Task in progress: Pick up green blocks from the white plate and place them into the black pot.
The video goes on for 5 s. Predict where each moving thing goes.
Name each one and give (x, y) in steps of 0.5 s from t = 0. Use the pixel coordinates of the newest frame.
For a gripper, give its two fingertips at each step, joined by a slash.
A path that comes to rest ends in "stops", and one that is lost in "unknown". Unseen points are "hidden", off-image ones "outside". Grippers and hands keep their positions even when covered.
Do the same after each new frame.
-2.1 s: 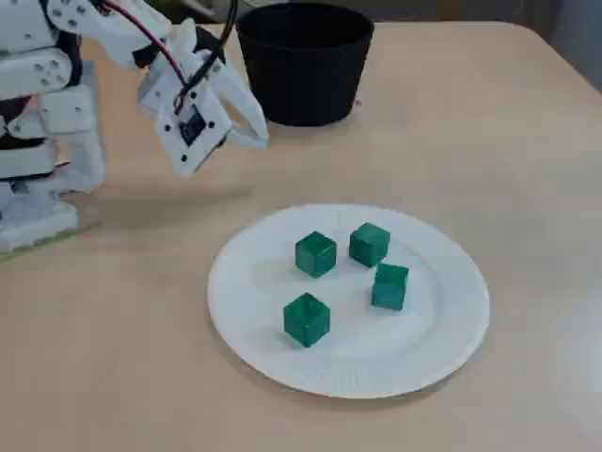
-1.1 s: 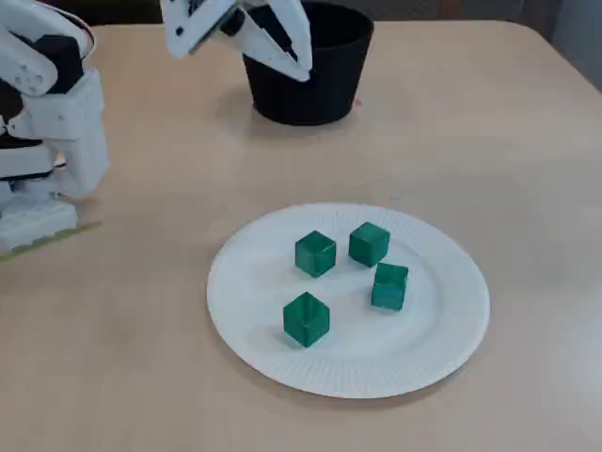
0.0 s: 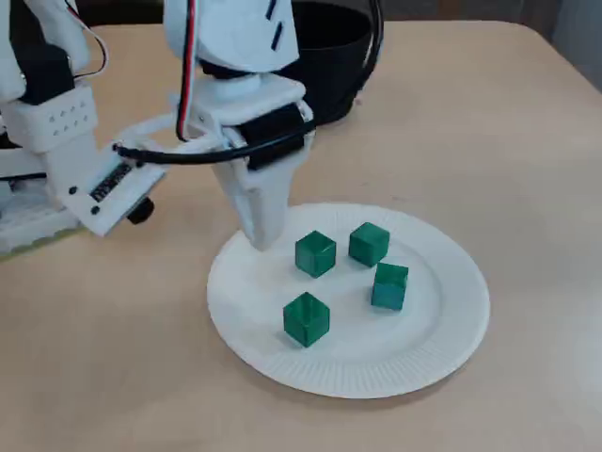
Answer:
green block: (307, 319) (307, 319) (310, 321) (314, 326) (350, 240) (353, 48) hidden (322, 33) hidden hidden hidden
gripper: (264, 253)/(267, 255) (271, 290)/(332, 330) (306, 314)/(352, 337) (320, 325)/(339, 334) (351, 262)/(372, 266) (362, 36)/(380, 27) outside (315, 13)/outside (367, 46)/(367, 46) (337, 239)/(337, 239) (345, 271)/(419, 272)

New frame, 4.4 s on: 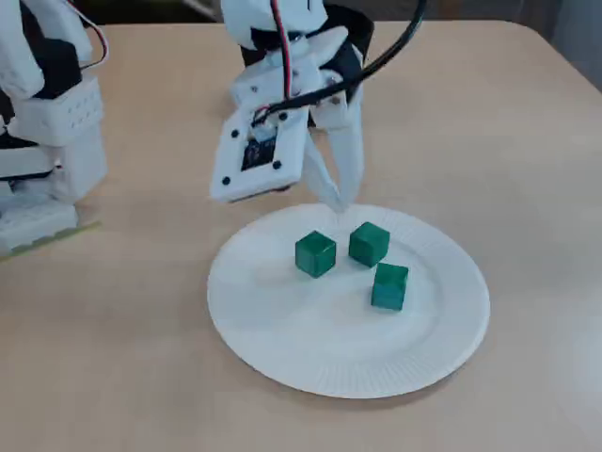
green block: (389, 286) (389, 286) (389, 286) (395, 288) (437, 182) hidden hidden hidden hidden hidden hidden
gripper: (346, 215)/(346, 215) (344, 264)/(414, 264) (368, 290)/(440, 295) (380, 299)/(431, 303) (405, 249)/(430, 249) outside (315, 12)/outside (320, 19)/outside (320, 111)/(320, 111) (246, 183)/(267, 193) (261, 226)/(336, 266)

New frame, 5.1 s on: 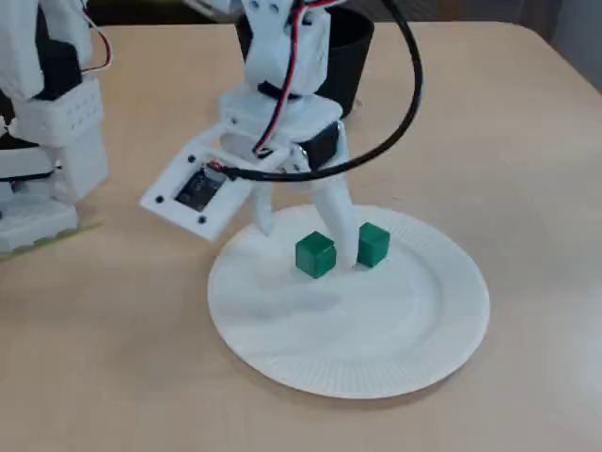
green block: (315, 254) (322, 255) (329, 237) (336, 139) (343, 41) hidden hidden hidden hidden hidden hidden
gripper: (270, 232)/(343, 268) (288, 256)/(334, 280) (346, 253)/(365, 259) outside outside (295, 14)/(308, 5) (292, 11)/outside (356, 51)/(356, 51) (407, 176)/(407, 176) (397, 217)/(421, 223) (337, 206)/(385, 223)

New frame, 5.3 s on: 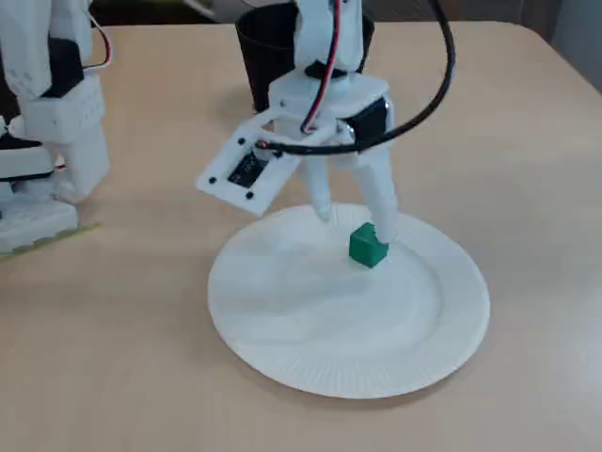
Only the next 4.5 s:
green block: (369, 245) (369, 245) (409, 240) (488, 10) hidden hidden hidden hidden hidden hidden
gripper: (331, 220)/(383, 242) (347, 247)/(383, 262) (404, 252)/(423, 256) outside outside outside outside outside (281, 138)/(281, 138) (287, 134)/(287, 134)

